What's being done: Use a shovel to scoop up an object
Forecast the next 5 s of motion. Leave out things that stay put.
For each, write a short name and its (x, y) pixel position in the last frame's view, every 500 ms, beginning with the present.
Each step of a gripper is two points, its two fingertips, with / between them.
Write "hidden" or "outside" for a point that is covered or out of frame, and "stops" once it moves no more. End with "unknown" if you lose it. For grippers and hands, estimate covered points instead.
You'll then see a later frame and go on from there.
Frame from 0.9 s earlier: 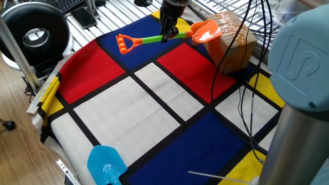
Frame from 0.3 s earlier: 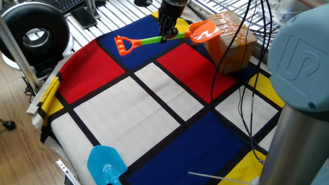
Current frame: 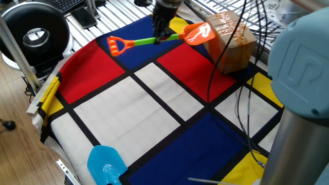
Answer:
orange and green toy shovel: (164, 39) (164, 39) (155, 41) (155, 41) (155, 41) (155, 41) (155, 41) (160, 53) (159, 60) (159, 66) (159, 66)
gripper: (155, 45)/(154, 41) (146, 48)/(145, 45) (145, 51)/(143, 47) (144, 51)/(143, 47) (145, 51)/(143, 48) (145, 54)/(143, 51) (146, 57)/(145, 54) (153, 61)/(151, 57) (149, 64)/(148, 60) (147, 69)/(144, 58) (147, 70)/(144, 59)

